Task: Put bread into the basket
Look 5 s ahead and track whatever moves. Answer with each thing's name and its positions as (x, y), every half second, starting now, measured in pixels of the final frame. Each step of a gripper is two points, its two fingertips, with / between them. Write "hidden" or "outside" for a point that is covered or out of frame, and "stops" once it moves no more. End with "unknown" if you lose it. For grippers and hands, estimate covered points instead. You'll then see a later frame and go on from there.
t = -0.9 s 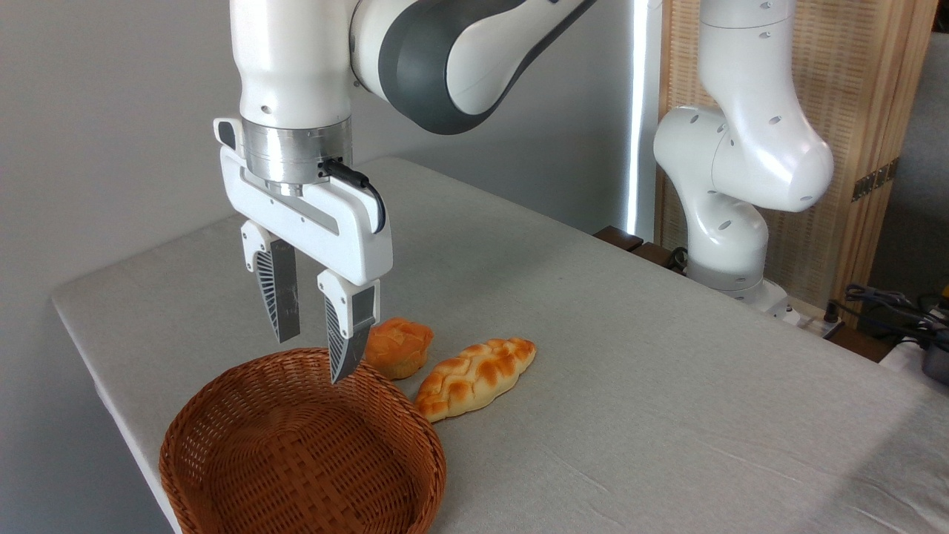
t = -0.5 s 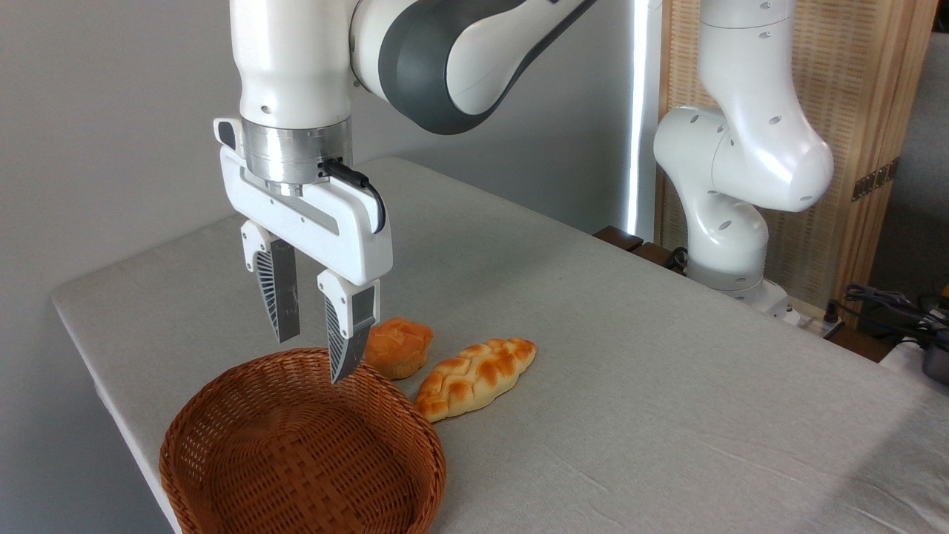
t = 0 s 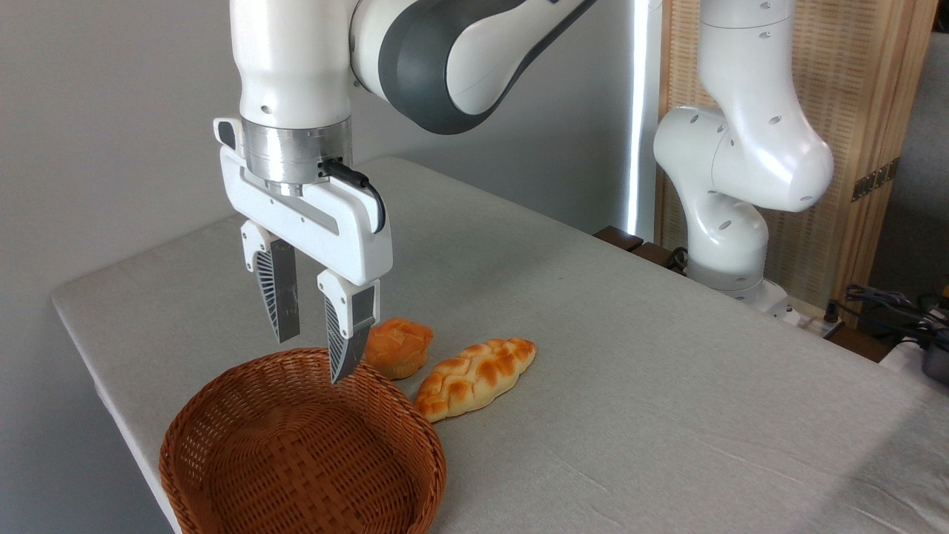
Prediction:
robot gripper: (283, 341)/(335, 383) (283, 341)/(335, 383) (283, 341)/(335, 383) (283, 341)/(335, 383) (294, 343)/(345, 385) (305, 346)/(354, 387) (336, 321)/(379, 358) (361, 311)/(399, 347) (372, 324)/(406, 360) (376, 333)/(409, 369) (378, 338)/(407, 368)

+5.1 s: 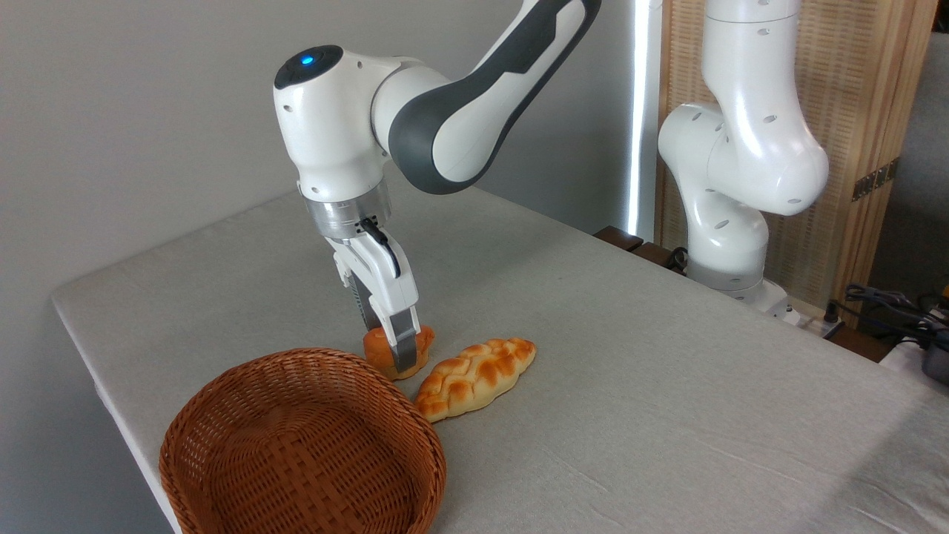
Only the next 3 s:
round golden bread bun: (399, 347) (396, 342) (380, 326) (324, 354) (279, 382) (278, 406) (277, 415)
robot gripper: (378, 338)/(406, 368) (383, 338)/(399, 356) (365, 319)/(383, 337) (305, 349)/(326, 369) (258, 374)/(281, 398) (257, 376)/(287, 417) (262, 339)/(299, 386)

